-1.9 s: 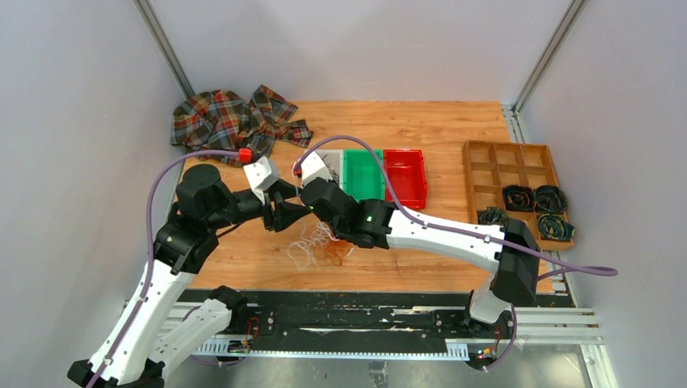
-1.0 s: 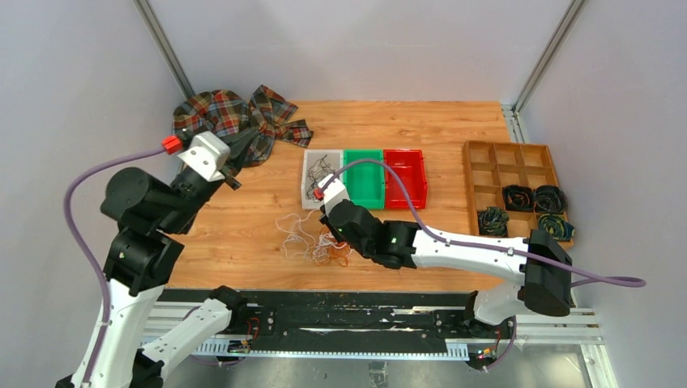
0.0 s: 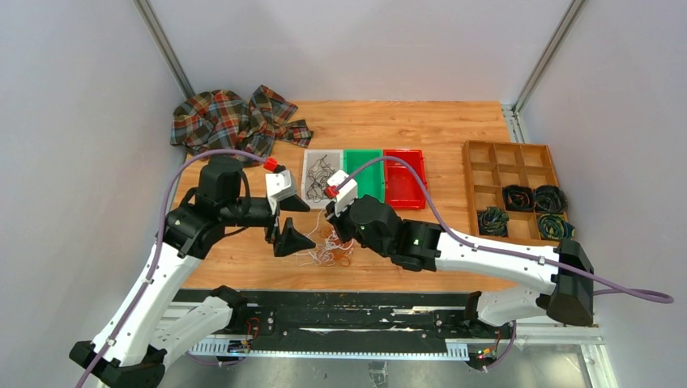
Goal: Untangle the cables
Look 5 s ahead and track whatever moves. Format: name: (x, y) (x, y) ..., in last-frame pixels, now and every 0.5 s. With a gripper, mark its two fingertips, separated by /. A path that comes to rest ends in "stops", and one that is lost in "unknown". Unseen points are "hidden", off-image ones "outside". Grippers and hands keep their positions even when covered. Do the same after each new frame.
white cable: (312, 240) (306, 239) (300, 238) (294, 225) (289, 208) (286, 202) (286, 217) (290, 222) (289, 223) (285, 233) (288, 225)
robot's left gripper: (310, 210)/(316, 243) (304, 203)/(305, 205) (309, 190)/(309, 190) (303, 172)/(303, 173) (273, 109)/(273, 110) (284, 100)/(284, 100) (291, 123)/(291, 124) (294, 144)/(294, 144) (295, 150)/(295, 150) (296, 153)/(296, 153) (296, 157)/(297, 157)
robot's right gripper: (326, 214)/(326, 213) (319, 213)/(319, 212) (303, 211)/(317, 199) (311, 212)/(319, 205) (329, 234)/(338, 229) (333, 204)/(356, 191) (355, 181)/(380, 163) (334, 197)/(352, 165) (295, 212)/(310, 180) (272, 215)/(286, 182) (261, 202)/(267, 188)

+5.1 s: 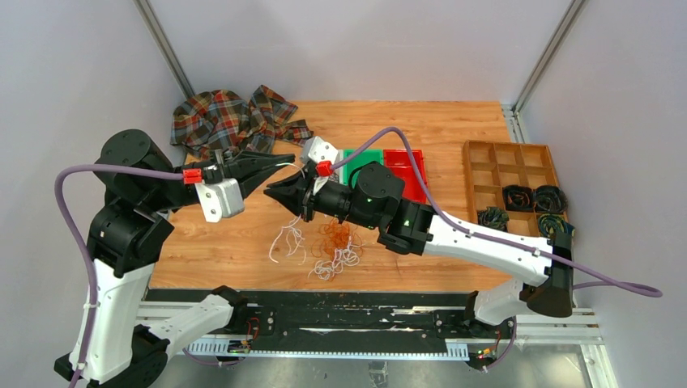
white cable: (289, 224) (337, 186) (421, 151) (426, 155) (414, 138) (410, 156) (405, 175) (403, 191) stops
robot's left gripper: (296, 157)/(297, 157) (276, 126)/(294, 178) (273, 132)/(292, 180) (271, 138)/(291, 183) (269, 137)/(291, 181) stops
robot's right gripper: (264, 191)/(265, 188) (336, 140)/(337, 139) (411, 114)/(412, 114) (428, 102)/(429, 102) (434, 84)/(435, 84) (415, 105)/(416, 105) (414, 122)/(415, 122) (413, 152)/(414, 151) (402, 167)/(415, 163) (399, 156)/(412, 153) (411, 171)/(426, 171)

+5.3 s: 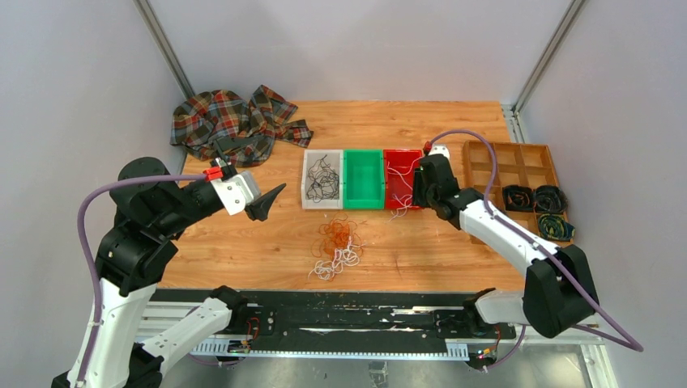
robot's right gripper: (415, 194)/(426, 194) (410, 201)/(416, 200) (411, 182)/(412, 182) (404, 167)/(405, 167) (399, 167)/(411, 165) (411, 197)/(422, 196) (406, 201)/(415, 201) (408, 202)/(409, 202) (409, 168)/(410, 167) (412, 164)/(413, 164) (404, 170)/(412, 169)

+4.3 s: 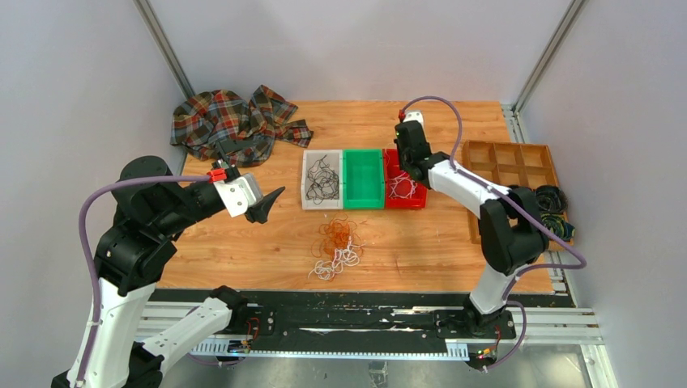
white cable: (336, 262) (336, 262) (336, 262) (336, 262) (336, 262) (335, 260) (329, 255) (312, 249) (317, 254) stops
orange cable: (338, 235) (338, 235) (338, 235) (338, 235) (338, 235) (337, 233) (330, 228) (311, 228) stops
orange cable bundle: (338, 235) (338, 235) (338, 235) (338, 235) (338, 235) (338, 234) (333, 231) (315, 233) stops
robot's left gripper: (265, 141)/(286, 185) (265, 142)/(286, 186) (269, 152)/(287, 194) (283, 184)/(296, 219) (303, 222)/(312, 247) (315, 231)/(319, 241) (316, 215)/(316, 215) (307, 219)/(307, 219) (306, 215)/(306, 216) stops
robot's right gripper: (410, 159)/(411, 159) (407, 171)/(409, 171) (403, 155)/(425, 154) (371, 217)/(391, 210) (394, 261)/(412, 256) (394, 253)/(408, 249) (356, 230)/(377, 219) (312, 213)/(330, 197) (310, 214)/(327, 200) (317, 228)/(333, 211) (303, 213)/(319, 198)

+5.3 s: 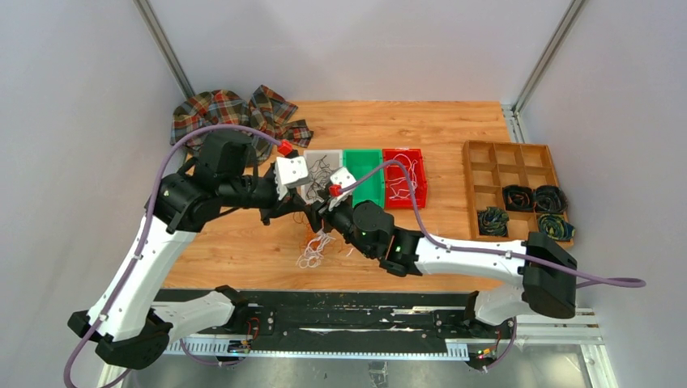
white cable: (315, 250) (313, 231) (309, 252) stops
orange cable: (310, 225) (310, 216) (306, 207) (318, 209) (349, 192) (364, 180) stops
robot's left gripper: (306, 207)/(306, 207) (300, 202)/(300, 202) (285, 180)/(285, 180) (296, 177)/(296, 177) (336, 167)/(337, 168) (361, 152)/(361, 152) (364, 164)/(364, 165) (365, 176)/(370, 187) (341, 159)/(348, 191) (290, 213)/(297, 240) (288, 222)/(293, 236)
robot's right gripper: (301, 202)/(316, 191) (299, 201)/(313, 193) (320, 227)/(332, 220) (329, 220)/(349, 211) (400, 195)/(421, 196) (418, 200)/(439, 202) (420, 200)/(441, 203) (421, 200)/(443, 202) (414, 200)/(439, 201) (383, 211)/(404, 208) (378, 220)/(396, 217)

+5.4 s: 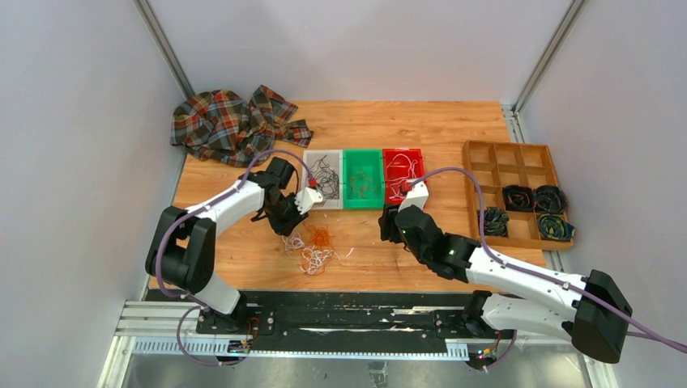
robot's left gripper: (287, 230)/(289, 235) (291, 226)/(291, 226) (301, 192)/(301, 192) (305, 187)/(305, 187) stops
robot's right gripper: (380, 219)/(396, 216) (383, 216)/(397, 214) (361, 214)/(384, 207) (304, 208)/(326, 194) (296, 200)/(316, 188) (305, 189)/(315, 184) (300, 191)/(314, 185) (308, 199)/(329, 188) (295, 199)/(315, 186) (295, 192)/(311, 184) (291, 194)/(308, 185)

